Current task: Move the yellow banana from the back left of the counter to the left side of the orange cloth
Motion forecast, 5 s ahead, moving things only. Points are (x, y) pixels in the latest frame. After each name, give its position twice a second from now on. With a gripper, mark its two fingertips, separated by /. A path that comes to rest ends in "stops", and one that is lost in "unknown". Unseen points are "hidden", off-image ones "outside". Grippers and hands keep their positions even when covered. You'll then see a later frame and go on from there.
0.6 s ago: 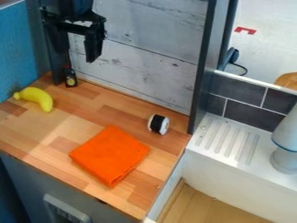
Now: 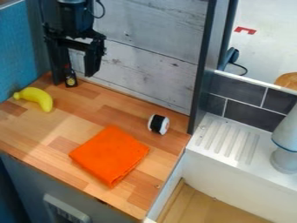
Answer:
yellow banana: (36, 97) (36, 97) (36, 97) (36, 97) (37, 97) (38, 96) (43, 95) (29, 95) (7, 117) (17, 141) (42, 145)
black robot gripper: (61, 69)/(89, 76) (45, 75)/(74, 79) (29, 81)/(60, 81) (21, 88)/(52, 87) (25, 95)/(54, 91) (34, 99)/(60, 95) (37, 105)/(58, 102) (21, 105)/(43, 101) (3, 128)/(24, 122) (13, 153)/(34, 146) (34, 156)/(58, 151)

